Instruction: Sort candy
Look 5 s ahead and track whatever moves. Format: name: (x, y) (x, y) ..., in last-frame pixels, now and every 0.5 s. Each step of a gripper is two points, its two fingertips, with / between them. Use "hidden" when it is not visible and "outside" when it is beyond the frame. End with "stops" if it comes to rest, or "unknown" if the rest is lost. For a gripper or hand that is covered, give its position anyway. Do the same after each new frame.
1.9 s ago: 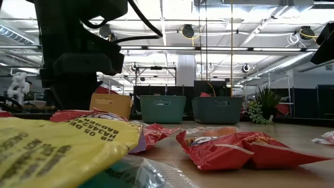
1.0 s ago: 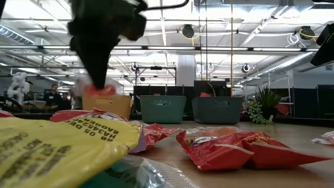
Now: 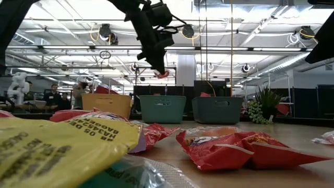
red candy in clear wrapper: (162, 75) (160, 77) (163, 87) (163, 103) stops
red candy packet: (89, 119) (89, 119) (89, 119) (89, 119) (89, 119) (89, 119) (89, 119) hidden hidden hidden (170, 47)
red candy packet: (150, 136) (150, 136) (150, 136) (150, 136) (150, 136) (150, 136) (150, 136) (148, 133) (145, 131) stops
robot's left gripper: (163, 74)/(164, 74) (160, 76)/(161, 76) (161, 76)/(163, 76) (159, 77)/(163, 76) (164, 67)/(168, 65) (141, 61)/(145, 55) (128, 39)/(125, 26) (110, 109)/(92, 105) (85, 144)/(82, 145) (108, 70)/(107, 69) (177, 53)/(177, 52)
robot's right gripper: (318, 40)/(308, 61) (301, 45)/(298, 64) (300, 45)/(297, 64) (300, 44)/(297, 63) (299, 42)/(297, 62) (300, 41)/(297, 62) (312, 43)/(307, 65) (320, 42)/(313, 65) stops

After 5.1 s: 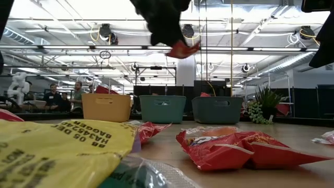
red candy packet: (183, 50) (203, 65) (212, 81) (216, 95) (219, 105) stops
red candy packet: (144, 133) (144, 133) (144, 133) (144, 133) (144, 133) (144, 133) (143, 132) (140, 128) (137, 125) (148, 100) (198, 63)
robot's left gripper: (187, 53)/(187, 52) (207, 63)/(207, 62) (214, 75)/(218, 74) (211, 75)/(216, 74) (199, 69)/(204, 66) (150, 60)/(154, 55) (139, 74)/(134, 68) (132, 139)/(122, 142) (128, 141)/(128, 141) (140, 92)/(140, 92) (201, 59)/(201, 59)
robot's right gripper: (320, 42)/(313, 65) (316, 44)/(315, 68) (313, 52)/(319, 74) (313, 52)/(320, 74) (314, 52)/(318, 73) (317, 52)/(317, 73) (318, 52)/(316, 72) (320, 51)/(318, 72) stops

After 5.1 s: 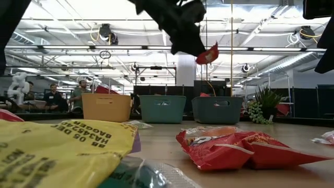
red candy packet: (208, 55) (215, 83) (220, 104) stops
small yellow candy packet: hidden hidden hidden hidden hidden hidden hidden hidden (52, 121) (71, 98) (102, 60)
robot's left gripper: (207, 58)/(207, 58) (209, 72)/(209, 72) (209, 69)/(211, 68) (209, 68)/(211, 67) (186, 52)/(189, 49) (128, 56)/(131, 50) (78, 59)/(84, 50) (93, 88)/(90, 76) (68, 161)/(60, 164) (84, 125)/(84, 125) (109, 56)/(109, 56)
robot's right gripper: (322, 49)/(319, 71) (315, 53)/(320, 74) (313, 53)/(321, 75) (313, 53)/(322, 75) (315, 54)/(322, 75) (318, 53)/(319, 74) (322, 54)/(316, 73) stops

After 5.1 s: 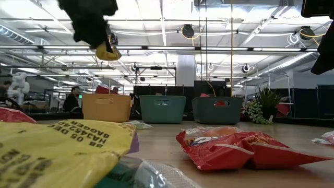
small yellow candy packet: (108, 52) (113, 77) hidden hidden hidden hidden hidden hidden hidden hidden hidden
pale green candy in clear wrapper: (137, 125) (137, 125) (137, 125) (137, 125) (137, 125) (137, 125) (137, 125) (137, 125) (137, 125) (147, 99) (160, 79)
robot's left gripper: (112, 57)/(112, 57) (116, 78)/(116, 78) (111, 83)/(114, 83) (112, 83)/(114, 83) (114, 82)/(117, 82) (130, 72)/(132, 70) (134, 77)/(137, 73) (134, 115)/(140, 111) (128, 143)/(133, 144) (143, 97)/(144, 97) (171, 71)/(171, 71)
robot's right gripper: (322, 53)/(315, 72) (317, 52)/(319, 73) (314, 53)/(322, 75) (314, 53)/(321, 75) (316, 53)/(321, 75) (321, 54)/(316, 73) stops

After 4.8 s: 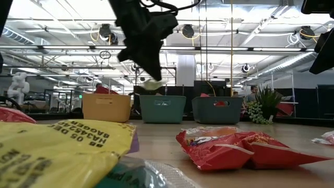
pale green candy in clear wrapper: (153, 84) (168, 74) hidden hidden hidden hidden hidden hidden hidden hidden hidden
red Skittles packet: (243, 151) (243, 151) (243, 151) (243, 151) (243, 151) (243, 151) (243, 151) (240, 151) (228, 117) (211, 63) (210, 54)
robot's left gripper: (159, 80)/(159, 80) (167, 72)/(167, 72) (161, 75)/(163, 74) (161, 76)/(163, 74) (170, 61)/(172, 58) (114, 64)/(115, 58) (100, 69)/(97, 64) (97, 58)/(90, 53) (92, 43)/(85, 38) stops
robot's right gripper: (325, 54)/(314, 72) (319, 52)/(318, 73) (297, 51)/(306, 73) (293, 53)/(300, 73) (301, 41)/(292, 59) outside/(304, 74) (253, 89)/(220, 94) (257, 166)/(225, 155) (232, 152)/(231, 152) (209, 62)/(209, 63) (204, 54)/(205, 54)

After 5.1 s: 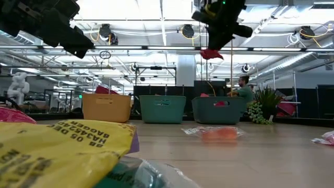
red Skittles packet: (211, 54) (214, 69) (217, 85) (220, 104) stops
pink candy in clear wrapper: (327, 138) (327, 138) (327, 138) (327, 138) (327, 138) (327, 138) (327, 136) (324, 134) (319, 135) (315, 135) (315, 135)
dark red wrapped candy: hidden hidden hidden hidden hidden hidden hidden hidden hidden (299, 55) (253, 47)
robot's right gripper: (209, 56)/(209, 56) (212, 71)/(213, 71) (210, 71)/(218, 73) (209, 71)/(219, 73) (229, 57)/(240, 60) (281, 54)/(295, 63) outside outside outside outside (227, 60)/(228, 60)

